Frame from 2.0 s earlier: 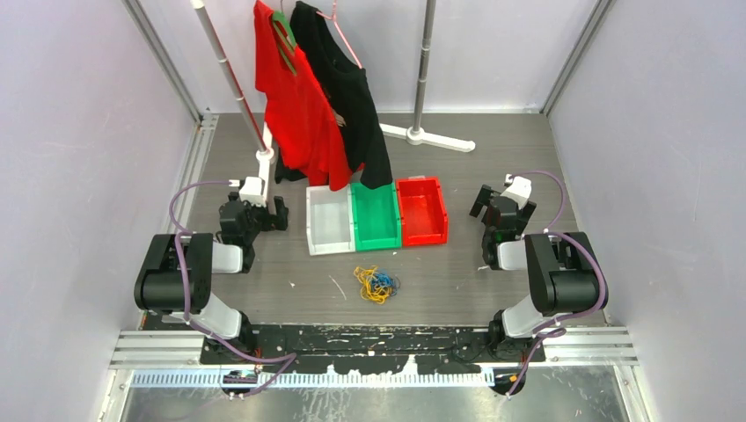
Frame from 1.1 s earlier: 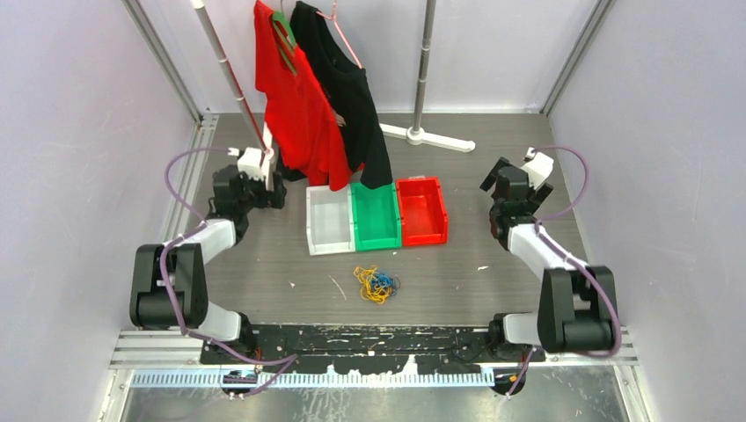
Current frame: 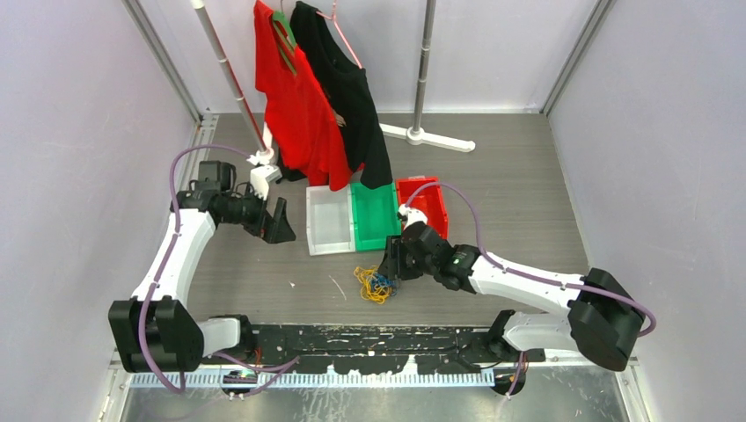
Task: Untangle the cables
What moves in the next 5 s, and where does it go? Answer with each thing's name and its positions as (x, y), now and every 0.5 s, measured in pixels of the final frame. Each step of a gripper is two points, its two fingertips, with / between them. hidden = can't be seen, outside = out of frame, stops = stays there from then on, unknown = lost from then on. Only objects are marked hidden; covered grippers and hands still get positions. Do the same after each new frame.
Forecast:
blue cable: (382, 281) (381, 281) (375, 279) (358, 276) (341, 274) (340, 276) (338, 276) (339, 266) stops
brown cable: (384, 283) (381, 283) (376, 283) (359, 282) (342, 280) (342, 281) (340, 282) (342, 273) stops
yellow cable: (372, 286) (372, 286) (369, 283) (355, 279) (337, 277) stops
blue cable: (384, 282) (381, 282) (376, 282) (359, 282) (344, 282) (344, 281) (342, 280) (344, 269) stops
robot's left gripper: (275, 224)/(295, 236) (274, 230)/(294, 243) (279, 232)/(297, 246) (304, 241)/(317, 259) (317, 235)/(325, 248) (325, 243)/(326, 257) (327, 244)/(328, 253) (331, 236)/(331, 237) (319, 249)/(321, 269) (329, 235)/(332, 246) (330, 249)/(330, 250)
robot's right gripper: (380, 270)/(394, 268) (376, 270)/(382, 269) (373, 268)/(373, 268) (353, 251)/(353, 251) (336, 248)/(336, 248) (329, 250)/(329, 250) (327, 248)/(327, 248) (328, 237)/(328, 237) stops

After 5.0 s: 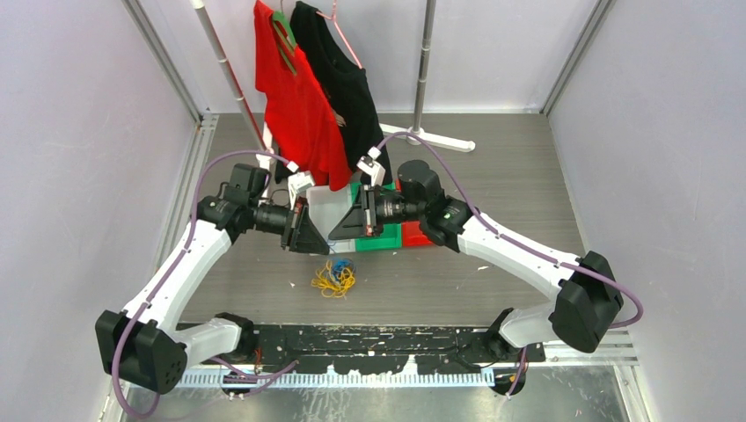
blue cable: (338, 263) (334, 260) (324, 248) (323, 251) (321, 252) (322, 249) (317, 256) (314, 263) (321, 237) (318, 207) (310, 164)
brown cable: (340, 274) (336, 274) (327, 268) (329, 270) (326, 272) (330, 270) (323, 274) (321, 280) (321, 262) (334, 259) (345, 272)
yellow cable: (333, 280) (332, 279) (329, 273) (334, 276) (332, 278) (337, 275) (330, 278) (329, 283) (320, 267) (331, 264) (332, 279)
blue cable: (342, 268) (336, 268) (324, 264) (325, 269) (322, 270) (325, 268) (317, 273) (314, 281) (323, 256) (336, 252) (347, 261)
robot's left gripper: (330, 249)/(330, 250) (326, 244)/(326, 244) (319, 232)/(320, 232) (319, 230)/(319, 230) (319, 228)/(319, 228) (318, 228)/(318, 229) (318, 232)/(319, 232) (319, 221)/(319, 222) (316, 204)/(316, 205) (307, 182)/(307, 182) (291, 148)/(291, 149)
robot's right gripper: (331, 235)/(331, 235) (334, 230)/(338, 230) (336, 239)/(358, 231) (325, 239)/(348, 232) (313, 238)/(333, 234) (322, 240)/(341, 235) (307, 233)/(326, 229) (294, 245)/(314, 242) (308, 249)/(329, 246) (322, 256)/(342, 253) (338, 266)/(358, 264)

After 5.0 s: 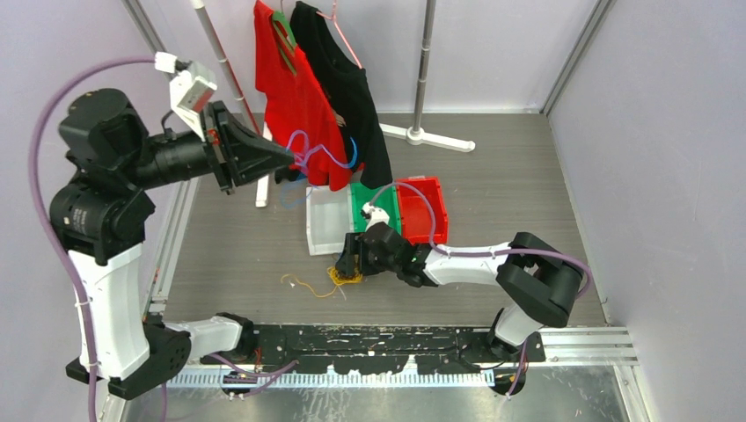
blue cable: (310, 164) (304, 167) (319, 210) (324, 207) (327, 203) (331, 210) (333, 211) (333, 216) stops
robot's left gripper: (295, 154)/(295, 155) (276, 134)/(277, 136) (308, 185)/(308, 186) (318, 181)/(319, 181) (320, 183)/(321, 184) (320, 211)/(321, 212) (319, 206)/(322, 209) (328, 221)/(333, 228) (317, 197)/(334, 225) (308, 244)/(319, 270) (315, 253)/(325, 271)
robot's right gripper: (337, 266)/(357, 263) (340, 263)/(364, 259) (351, 252)/(378, 247) (358, 243)/(384, 240) (359, 242)/(384, 240) (359, 244)/(384, 242) (359, 249)/(384, 248) (358, 247)/(382, 246) (356, 246)/(382, 245) (347, 260)/(371, 257) (348, 261)/(358, 260)

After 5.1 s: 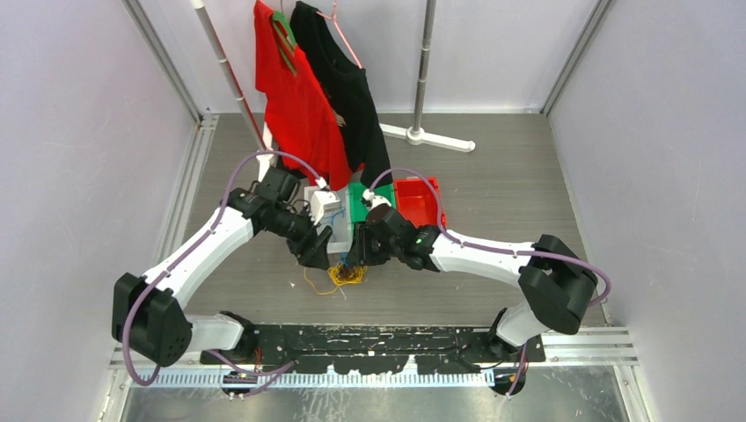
brown cable: (346, 272) (345, 274) (344, 273) (344, 273) (344, 273) (344, 272) (344, 271) (339, 269) (327, 262) (320, 260) (317, 260)
yellow cable: (339, 276) (338, 279) (339, 278) (339, 277) (340, 277) (340, 277) (340, 277) (336, 277) (329, 277) (323, 276) (318, 277)
blue cable: (346, 260) (345, 262) (343, 265) (343, 267) (344, 267) (344, 265) (344, 263) (341, 263) (333, 259) (326, 260) (321, 263)
robot's left gripper: (320, 249)/(329, 266) (325, 246)/(334, 261) (319, 239)/(330, 266) (322, 246)/(330, 270) (323, 256)/(328, 277) (330, 258)/(335, 280) (342, 251)/(345, 267) (339, 248)/(340, 248) (327, 236)/(327, 237) (321, 232)/(321, 233) (319, 229)/(320, 229)
robot's right gripper: (347, 260)/(356, 259) (349, 265)/(349, 265) (339, 258)/(339, 258) (335, 260)/(335, 260) (333, 263)/(333, 263) (337, 242)/(337, 242) (332, 232)/(332, 232) (330, 227)/(330, 227) (333, 225)/(349, 229) (329, 265)/(346, 259) (322, 255)/(336, 253)

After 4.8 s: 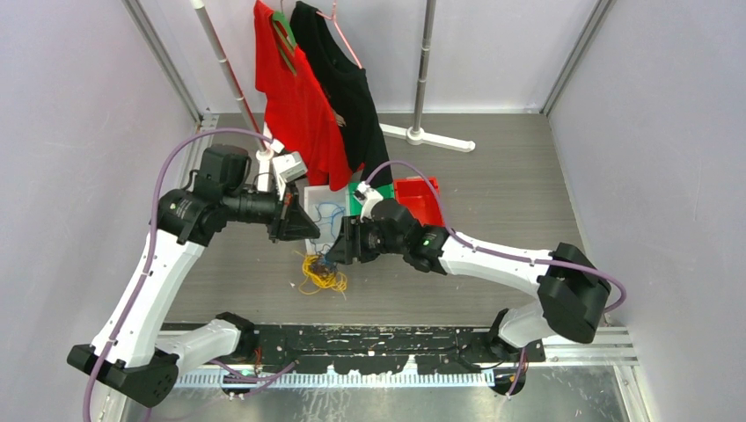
brown cable: (321, 260) (312, 260) (309, 257) (307, 252) (310, 248) (312, 248) (307, 254) (305, 256) (300, 247) (294, 234) (284, 221)
yellow cable: (323, 276) (311, 277) (307, 278) (303, 275) (303, 271) (308, 271) (311, 279) stops
blue cable: (326, 263) (315, 262) (307, 264) (304, 264) (313, 262) (326, 259) (325, 274) (322, 279) (324, 281) (327, 283) (330, 283)
robot's left gripper: (320, 231)/(320, 232) (320, 224)/(320, 225) (319, 217)/(319, 218) (319, 214)/(319, 215) (317, 204)/(318, 205) (306, 197)/(306, 198) (306, 202)/(307, 203) (306, 202)/(306, 203) (305, 201)/(305, 203) (303, 199)/(304, 200) (282, 166)/(282, 168)
robot's right gripper: (327, 257)/(342, 253) (313, 258)/(327, 255) (309, 258)/(324, 255) (299, 263)/(314, 257) (313, 269)/(325, 265) (335, 271)/(344, 268) (329, 259)/(340, 255) (311, 280)/(327, 268) (302, 267)/(316, 259) (298, 267)/(308, 261) (327, 282)/(335, 278)

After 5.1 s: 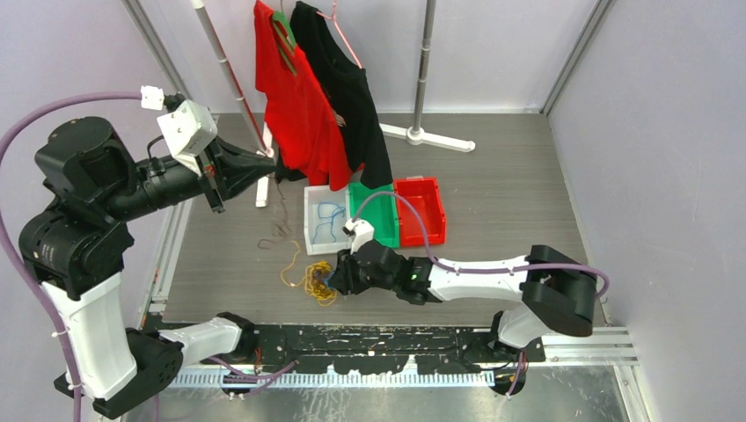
brown cable: (277, 218) (290, 218) (299, 216) (309, 222) (317, 228) (340, 223) (364, 216) (371, 216) stops
robot's left gripper: (276, 159)/(277, 161) (279, 167)/(280, 169) (305, 188)/(305, 189) (307, 193)/(307, 194) (310, 198)/(310, 199) (311, 203)/(312, 205) (301, 202)/(321, 225) (284, 207)/(307, 236) (281, 209)/(303, 240) (276, 212)/(297, 240) (288, 244)/(300, 264)
robot's right gripper: (330, 282)/(338, 278) (336, 274)/(357, 263) (300, 243)/(317, 221) (292, 227)/(311, 209) (304, 217)/(304, 217) (345, 217)/(345, 217) (376, 203)/(376, 203) (388, 207)/(388, 207) (378, 205)/(382, 204) (367, 205)/(384, 200) (348, 246)/(367, 238)

